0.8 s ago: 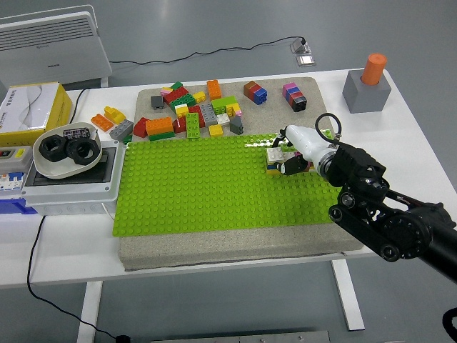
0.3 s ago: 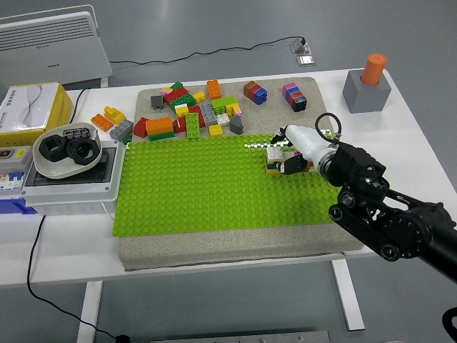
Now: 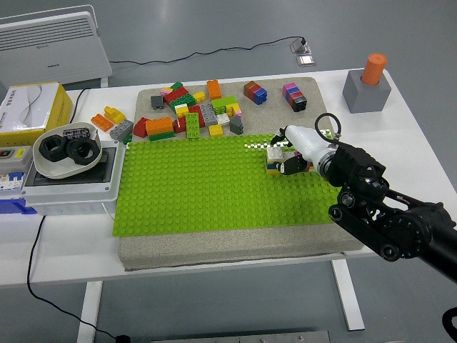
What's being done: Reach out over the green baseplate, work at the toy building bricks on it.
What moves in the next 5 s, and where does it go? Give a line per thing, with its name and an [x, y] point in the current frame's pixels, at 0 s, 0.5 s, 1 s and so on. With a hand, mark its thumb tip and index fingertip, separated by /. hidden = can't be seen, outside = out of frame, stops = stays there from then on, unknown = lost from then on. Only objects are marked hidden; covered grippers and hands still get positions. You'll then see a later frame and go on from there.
white and black robot hand: [275, 164]/[271, 144] [275, 164]/[271, 144] [258, 158]/[268, 119] [271, 141]/[293, 116] [286, 161]/[296, 141] [280, 167]/[283, 147] [274, 172]/[272, 152] stops

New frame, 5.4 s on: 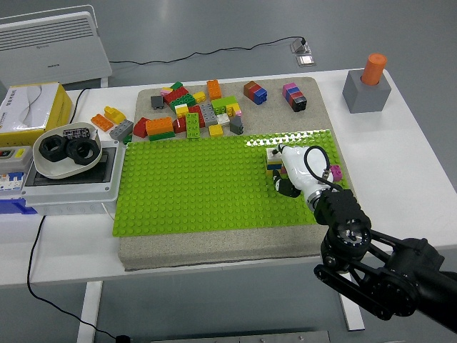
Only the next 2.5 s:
white and black robot hand: [274, 172]/[273, 153] [272, 149]/[271, 129] [314, 134]/[317, 115] [338, 111]/[342, 91] [343, 113]/[348, 94] [338, 115]/[342, 98]

